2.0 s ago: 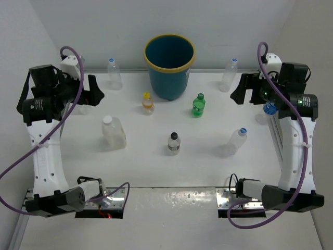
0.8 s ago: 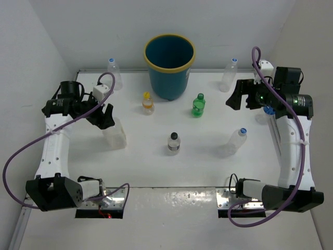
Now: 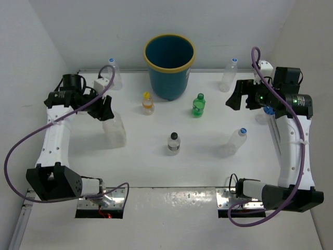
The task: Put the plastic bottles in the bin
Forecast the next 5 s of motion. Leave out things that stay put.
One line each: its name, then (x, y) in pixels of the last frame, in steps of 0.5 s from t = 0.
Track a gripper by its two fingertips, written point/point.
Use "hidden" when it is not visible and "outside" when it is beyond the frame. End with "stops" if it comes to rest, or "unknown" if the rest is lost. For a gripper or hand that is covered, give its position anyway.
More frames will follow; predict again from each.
large square bottle with white cap: (114, 129) (126, 51) (158, 50) (173, 56) (176, 62) (167, 60) (165, 60) (165, 62) (167, 61) stops
clear bottle with blue cap: (236, 142) (236, 142) (236, 142) (236, 142) (236, 142) (233, 130) (226, 91) (196, 55) (180, 57) hidden hidden
robot's left gripper: (107, 111)/(113, 115) (105, 36)/(114, 43) (143, 32)/(150, 36) (149, 43)/(164, 51) (138, 36)/(156, 45) (125, 50)/(143, 60) (110, 56)/(129, 62) (78, 63)/(98, 63) (47, 79)/(68, 73) (57, 94)/(75, 89) (66, 92)/(83, 89)
robot's right gripper: (227, 102)/(245, 100) (227, 105)/(244, 103) (229, 106)/(247, 104) (231, 117)/(249, 113) (233, 131)/(252, 126) (239, 130)/(245, 129) (239, 98)/(244, 97) (205, 32)/(210, 31) (178, 53)/(191, 46) (179, 69)/(195, 61) (205, 82)/(222, 77)

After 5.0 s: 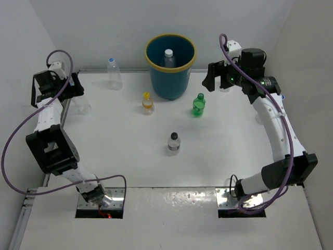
clear bottle with blue cap: (79, 100) (84, 97) (130, 28) (166, 49) (167, 61) hidden hidden hidden hidden hidden hidden
clear bottle with blue label: (269, 110) (269, 110) (269, 110) (269, 110) (269, 110) (269, 110) (269, 110) (267, 110) (264, 109) (232, 46) (194, 31)
robot's left gripper: (65, 91)/(82, 88) (73, 93)/(84, 91) (109, 21)/(121, 25) (161, 36)/(171, 41) (162, 53)/(177, 60) (143, 35)/(160, 43) (144, 41)/(160, 49) (144, 46)/(160, 53) (118, 47)/(136, 49) (83, 58)/(99, 56) (94, 66)/(110, 66)
robot's right gripper: (204, 82)/(221, 76) (225, 81)/(244, 78) (261, 80)/(284, 84) (277, 92)/(299, 98) (273, 93)/(294, 96) (262, 93)/(282, 94) (266, 91)/(287, 92) (267, 100)/(286, 102) (261, 103)/(272, 105) (251, 28)/(263, 27) (180, 39)/(191, 35)

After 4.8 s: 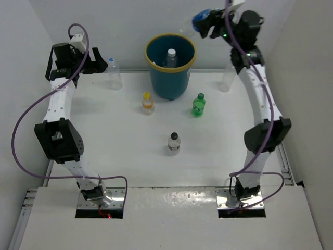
clear bottle with blue label: (198, 22) (186, 50) (180, 65) (178, 70) (178, 70) (178, 70) (178, 70) (178, 70) hidden hidden hidden
clear bottle with blue cap: (114, 75) (114, 75) (114, 75) (116, 72) (123, 46) (145, 19) (158, 41) (169, 61) (171, 64) stops
clear bottle with blue cap: (228, 76) (228, 76) (228, 76) (228, 76) (228, 76) (228, 76) (228, 76) (228, 76) (228, 76) (210, 45) (183, 35)
robot's left gripper: (92, 65)/(107, 64) (96, 66)/(112, 67) (106, 68)/(121, 69) (109, 68)/(119, 69) (107, 36)/(119, 37) (137, 8)/(150, 16) (151, 41)/(165, 50) (149, 38)/(166, 48) (141, 38)/(159, 47) (118, 51)/(137, 56) (113, 69)/(131, 71)
robot's right gripper: (196, 21)/(207, 17) (181, 45)/(191, 41) (178, 50)/(194, 44) (215, 49)/(233, 47) (241, 67)/(257, 69) (240, 65)/(256, 66) (239, 67)/(253, 68) (229, 65)/(245, 65) (225, 63)/(233, 63) (227, 42)/(233, 42) (174, 16)/(182, 11)

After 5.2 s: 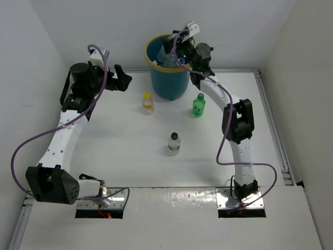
small bottle with black cap: (174, 144) (174, 144) (174, 144) (174, 144) (160, 80) (153, 37) (157, 55) (162, 62) stops
green bottle: (198, 106) (198, 106) (198, 106) (198, 106) (198, 106) (198, 106) (198, 106) (195, 108) (178, 127) (178, 152) (178, 153)
robot's left gripper: (113, 73)/(130, 77) (145, 113)/(150, 128) (165, 129)/(164, 146) (177, 131)/(176, 147) (180, 119)/(180, 129) (144, 18)/(153, 27) (152, 49)/(160, 52) (151, 44)/(165, 50) (133, 20)/(149, 29) (125, 55)/(137, 62) (104, 62)/(118, 65)
robot's right gripper: (162, 36)/(173, 31) (173, 30)/(188, 26) (226, 49)/(241, 49) (233, 64)/(248, 65) (227, 75)/(242, 75) (207, 90)/(221, 86) (205, 93)/(218, 88) (197, 96)/(209, 90) (197, 97)/(209, 89) (184, 116)/(180, 99) (174, 150)/(180, 137)

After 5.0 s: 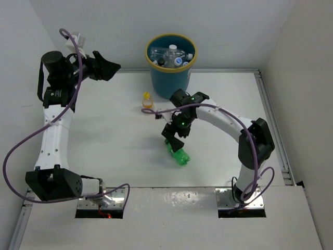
green bottle: (178, 153) (178, 153) (179, 152) (180, 114) (177, 18) (180, 38) (188, 43) stops
small bottle with yellow cap: (148, 104) (148, 104) (148, 104) (148, 104) (148, 104) (148, 104) (148, 104) (148, 104) (147, 103) (150, 76) (156, 39)
robot's left gripper: (104, 62)/(118, 65) (95, 69)/(111, 70) (94, 73)/(109, 73) (92, 71)/(108, 70) (98, 63)/(113, 65) (103, 70)/(117, 72) (117, 79)/(131, 83) (136, 92)/(148, 98) (142, 90)/(152, 96) (143, 81)/(148, 84) (139, 13)/(146, 18)
robot's right gripper: (174, 150)/(180, 137) (164, 143)/(178, 135) (170, 147)/(178, 141) (159, 125)/(162, 122) outside (181, 33)/(186, 31) (179, 39)/(195, 34) (199, 24)/(217, 19) (213, 45)/(230, 40) (213, 49)/(229, 45) (214, 52)/(229, 47)

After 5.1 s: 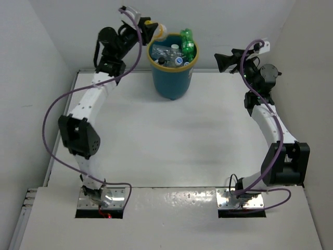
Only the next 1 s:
small bottle with yellow cap: (157, 30) (167, 42) (169, 45)
robot's left gripper: (150, 18)/(156, 23) (164, 25)/(170, 29) (159, 30)/(175, 39)
robot's right gripper: (217, 53)/(232, 49) (221, 57)/(236, 53) (220, 59)/(236, 55)

